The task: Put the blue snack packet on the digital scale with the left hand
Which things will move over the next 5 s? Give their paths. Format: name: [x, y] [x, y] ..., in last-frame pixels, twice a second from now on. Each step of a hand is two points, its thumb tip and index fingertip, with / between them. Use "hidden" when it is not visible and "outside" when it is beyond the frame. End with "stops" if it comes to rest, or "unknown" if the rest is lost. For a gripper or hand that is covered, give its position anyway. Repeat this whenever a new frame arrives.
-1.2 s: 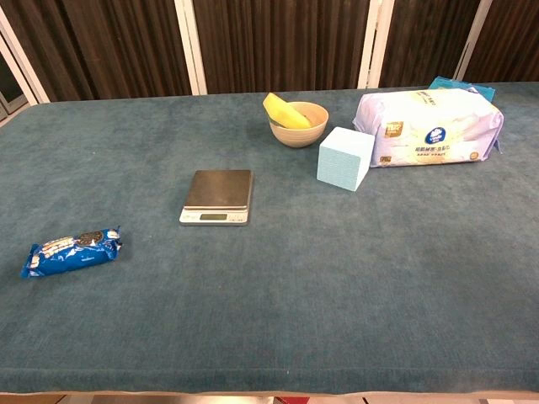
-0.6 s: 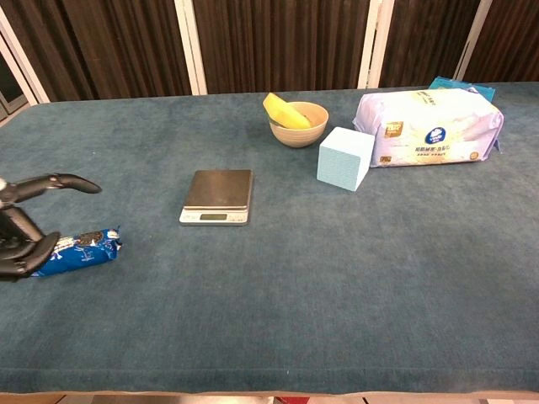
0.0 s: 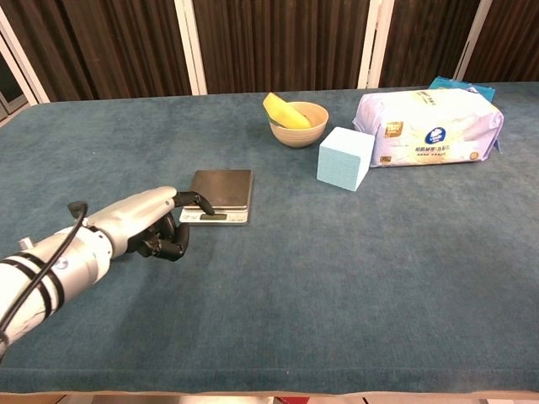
blue snack packet: hidden hidden [73, 252] [73, 252] [73, 252] [73, 252] [71, 251] [68, 248] [70, 241] [90, 202] [167, 161]
five-fingered robot hand: [184, 226]/[212, 213] [176, 216]/[201, 205] [164, 220]/[190, 211] [162, 223]/[189, 216] [162, 222]/[191, 210] [140, 224]/[165, 186] [88, 240]/[111, 178] [60, 259]/[88, 211] [62, 271]/[85, 219] [92, 217]/[100, 189] [169, 176]/[172, 147]

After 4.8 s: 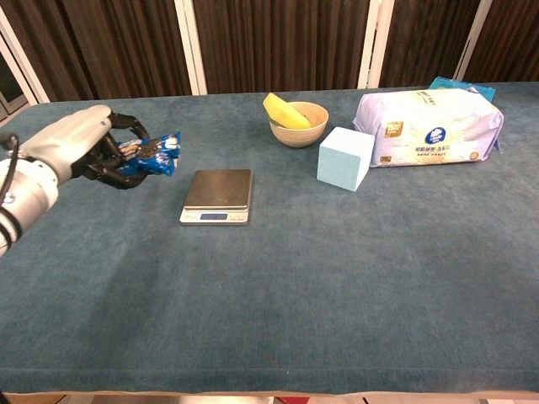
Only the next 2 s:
blue snack packet: [141, 157] [205, 168] [216, 179] stops
five-fingered robot hand: [146, 172]/[148, 141] [205, 183]/[207, 156] [208, 192]/[216, 154] [207, 172]/[215, 120] outside

